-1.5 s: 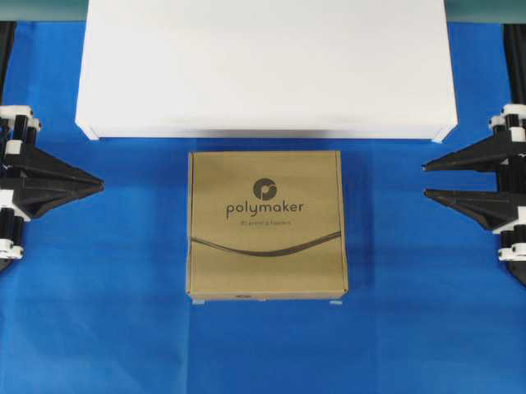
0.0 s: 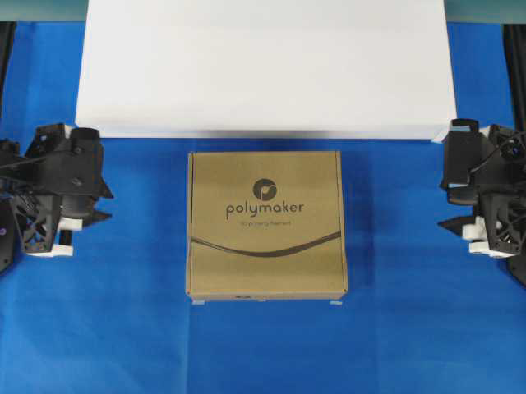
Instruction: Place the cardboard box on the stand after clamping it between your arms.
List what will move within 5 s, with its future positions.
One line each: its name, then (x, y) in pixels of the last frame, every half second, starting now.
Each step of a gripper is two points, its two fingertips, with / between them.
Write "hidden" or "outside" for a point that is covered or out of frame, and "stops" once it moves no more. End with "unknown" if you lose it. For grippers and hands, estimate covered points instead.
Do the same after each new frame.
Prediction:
brown cardboard box: (266, 225) (266, 225) (266, 225) (266, 225) (267, 223) (272, 216) (272, 200) (273, 186) (276, 146) (277, 111) (277, 76)
robot's left gripper: (118, 194)/(116, 213) (135, 185)/(132, 240) (168, 192)/(167, 244) (194, 194)/(193, 244) (204, 193)/(203, 243) (209, 177)/(209, 231) (203, 153)/(204, 213) (205, 140)/(207, 199) (215, 102)/(216, 160) (211, 59)/(215, 116) (221, 8)/(230, 65)
robot's right gripper: (432, 216)/(433, 195) (426, 234)/(431, 181) (380, 235)/(386, 186) (338, 236)/(344, 189) (327, 236)/(333, 188) (337, 230)/(342, 179) (344, 215)/(349, 159) (344, 202)/(349, 147) (343, 160)/(348, 106) (334, 116)/(338, 64) (341, 86)/(346, 37)

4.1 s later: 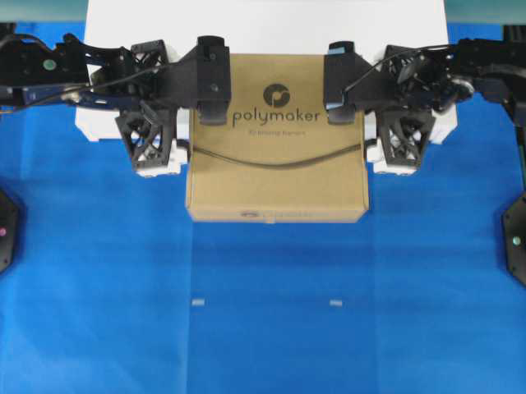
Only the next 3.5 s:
brown cardboard box: (277, 140) (277, 105) (277, 71) (272, 46) (268, 38) (268, 41) (269, 48) (267, 51)
robot's left gripper: (216, 95)/(218, 154) (212, 51)/(217, 107) (221, 0)/(230, 57) outside/(225, 42) outside/(222, 47) outside/(222, 47) outside/(220, 51) (200, 0)/(211, 52)
robot's right gripper: (344, 156)/(348, 102) (334, 108)/(339, 56) (340, 80)/(346, 31) (331, 57)/(335, 9) (326, 42)/outside (329, 54)/(333, 8) (330, 61)/(334, 16) (335, 60)/(341, 17)

